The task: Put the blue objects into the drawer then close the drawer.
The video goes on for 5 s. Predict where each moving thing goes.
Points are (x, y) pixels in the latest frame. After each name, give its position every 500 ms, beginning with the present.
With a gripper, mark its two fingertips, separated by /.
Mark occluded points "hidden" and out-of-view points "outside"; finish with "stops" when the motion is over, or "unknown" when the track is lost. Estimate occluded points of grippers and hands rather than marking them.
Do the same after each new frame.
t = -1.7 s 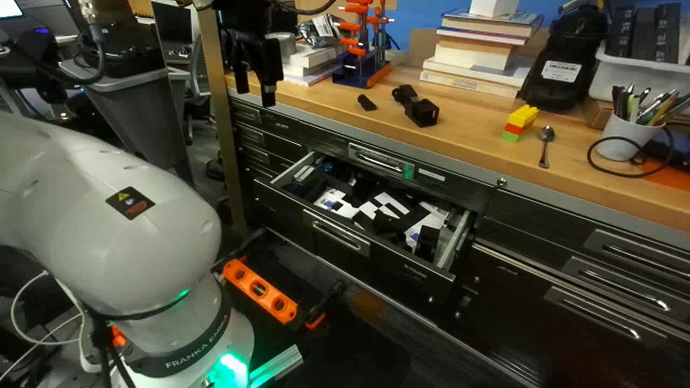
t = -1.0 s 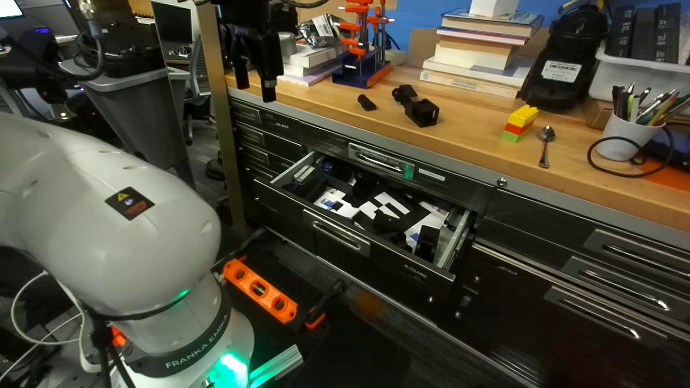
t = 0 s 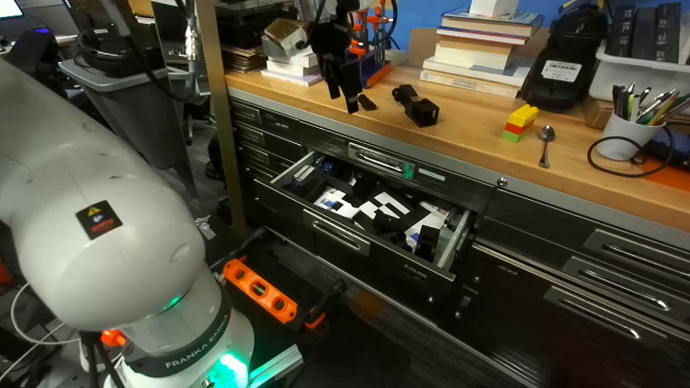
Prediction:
small flat black piece: (367, 102) (367, 102) (367, 102) (367, 102) (367, 102) (365, 103) (355, 105) (326, 120) (319, 146) (325, 176) (329, 198)
gripper: (354, 111)/(337, 98) (370, 104)/(353, 90) (375, 106)/(358, 93) (376, 110)/(359, 97) (375, 112)/(359, 101) (371, 109)/(363, 104) (362, 111)/(353, 106) (331, 123)/(322, 118) (314, 162)/(305, 155) (318, 202)/(311, 193) (336, 203)/(331, 193)

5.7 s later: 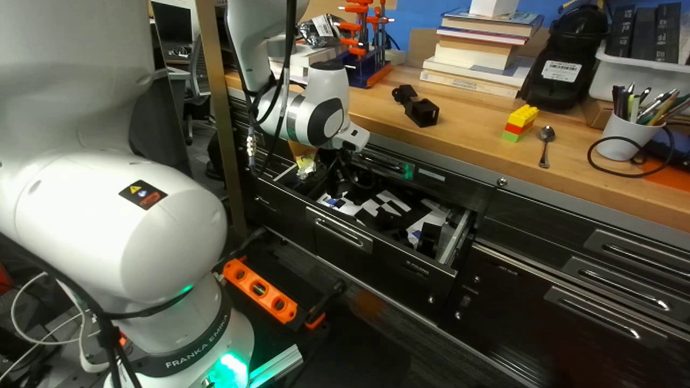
gripper: (338, 197)/(332, 187) (340, 199)/(330, 179) (353, 173)/(339, 156) (368, 125)/(348, 109) (394, 112)/(367, 100) (410, 111)/(373, 105) (410, 95)/(372, 98) (419, 100)/(385, 111) (440, 97)/(409, 113) (448, 107)/(417, 120) (450, 117)/(420, 124)

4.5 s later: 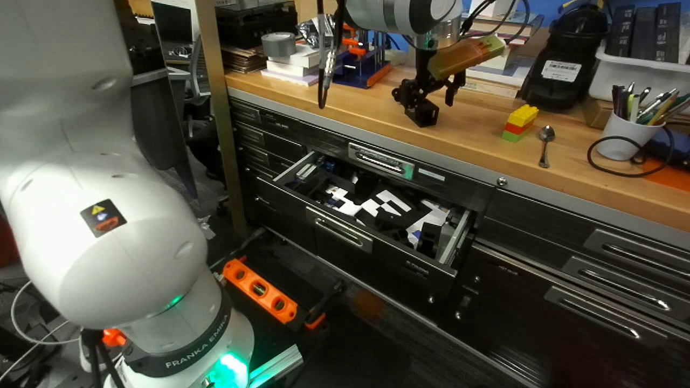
black box-shaped part: (422, 112) (421, 110) (421, 107) (412, 104) (370, 97) (344, 108) (352, 153) (358, 191) (359, 198) (360, 205) (356, 210)
gripper: (447, 105)/(417, 119) (450, 117)/(420, 125) (441, 115)/(425, 118) (424, 114)/(407, 115) (386, 102)/(367, 101) (340, 117)/(321, 114) (338, 168)/(322, 161) (356, 202)/(345, 192) (360, 216)/(351, 205) (363, 211)/(353, 201) (356, 215)/(346, 205)

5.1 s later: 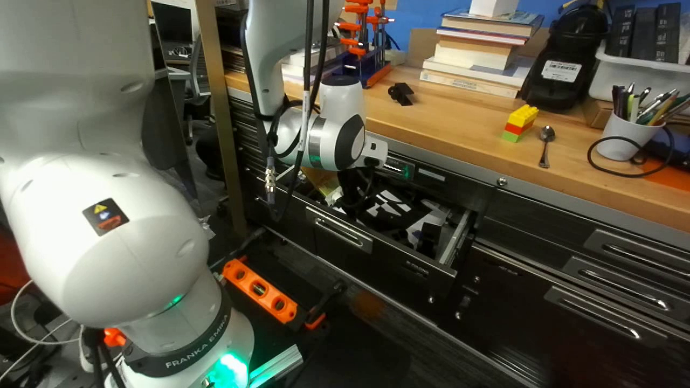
small flat black piece: (327, 197) (323, 201) (316, 207) stops
black box-shaped part: (355, 210) (361, 216) (362, 225) stops
dark metal drawer: (367, 218) (364, 222) (358, 227) stops
gripper: (356, 215)/(346, 205) (361, 222)/(350, 213) (364, 239)/(352, 229) (372, 233)/(348, 215) (374, 182)/(347, 167) (381, 127)/(352, 113) (389, 105)/(363, 93) (403, 93)/(382, 81) (415, 89)/(398, 77) (417, 95)/(405, 85) (417, 87)/(406, 76)

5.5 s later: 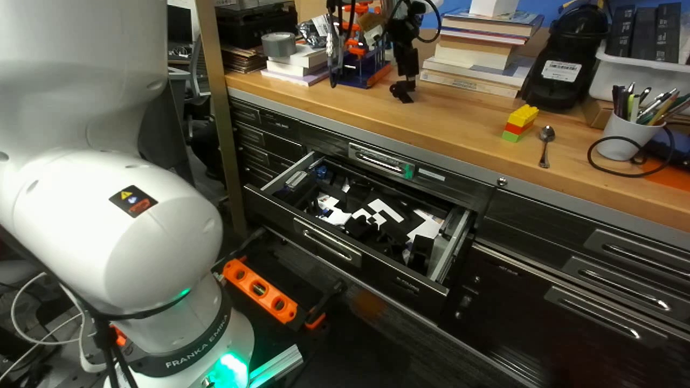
black angled bracket: (402, 92) (402, 92) (402, 92) (401, 93) (394, 92) (373, 93) (343, 121) (333, 156) (348, 188) (360, 201) (365, 204)
gripper: (412, 88)/(403, 76) (408, 94)/(400, 82) (409, 97)/(401, 84) (409, 98)/(401, 87) (404, 95)/(395, 87) (384, 88)/(373, 79) (349, 114)/(337, 103) (339, 164)/(325, 149) (365, 192)/(350, 174) (373, 204)/(356, 186) (378, 203)/(359, 188)

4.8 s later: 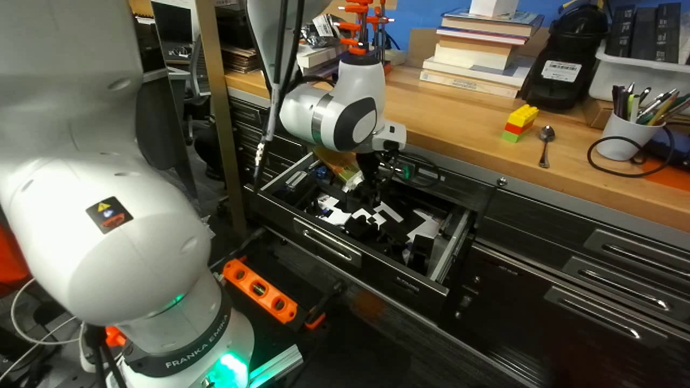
black box-shaped part: (360, 227) (360, 227) (360, 227) (360, 227) (360, 227) (360, 227) (360, 227) (360, 227) (360, 227) (365, 223) (371, 217)
black angled bracket: (364, 203) (367, 206) (370, 209) (370, 209) (370, 209) (370, 209) (370, 209) (370, 209) (370, 209) (375, 205) (381, 199)
dark metal drawer: (357, 228) (357, 228) (357, 228) (357, 228) (357, 228) (357, 228) (357, 228) (357, 228) (357, 228) (361, 224) (367, 218)
gripper: (375, 203)/(357, 187) (378, 207)/(358, 191) (371, 213)/(350, 195) (359, 201)/(343, 186) (333, 197)/(330, 184) (308, 211)/(314, 194) (308, 207)/(318, 186) (298, 222)/(315, 204) (296, 225)/(315, 207) (303, 228)/(322, 208) (321, 225)/(337, 202)

